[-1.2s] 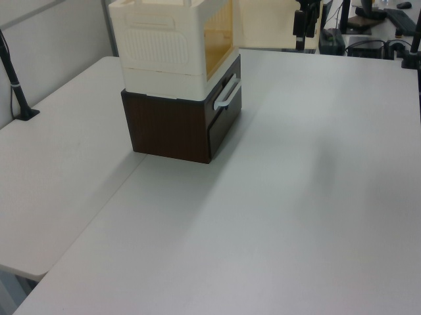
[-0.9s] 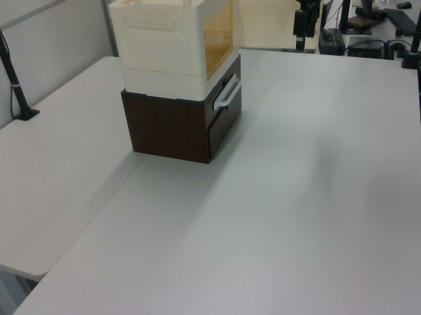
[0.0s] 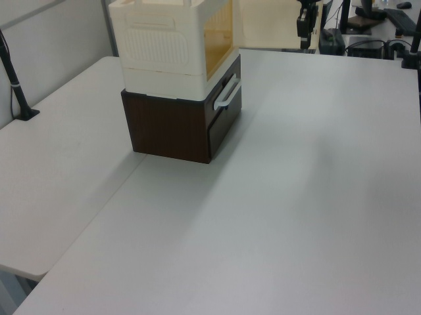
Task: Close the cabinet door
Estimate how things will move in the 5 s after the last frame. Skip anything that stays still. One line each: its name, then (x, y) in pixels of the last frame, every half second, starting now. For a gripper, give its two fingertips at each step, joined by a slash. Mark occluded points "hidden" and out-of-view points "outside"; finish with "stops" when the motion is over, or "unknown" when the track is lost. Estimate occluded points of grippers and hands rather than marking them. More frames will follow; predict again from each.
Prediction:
cream cabinet door with orange handle: (279, 20) (279, 20) (279, 20) (279, 20) (279, 21) (260, 30) (229, 37) (220, 38) stops
gripper: (305, 47)/(304, 49) (301, 29)/(301, 29) outside outside outside (275, 12)/(275, 12) (238, 16)/(238, 16) (228, 16)/(228, 16) (227, 16)/(227, 16) (260, 46)/(260, 46) (296, 46)/(296, 47)

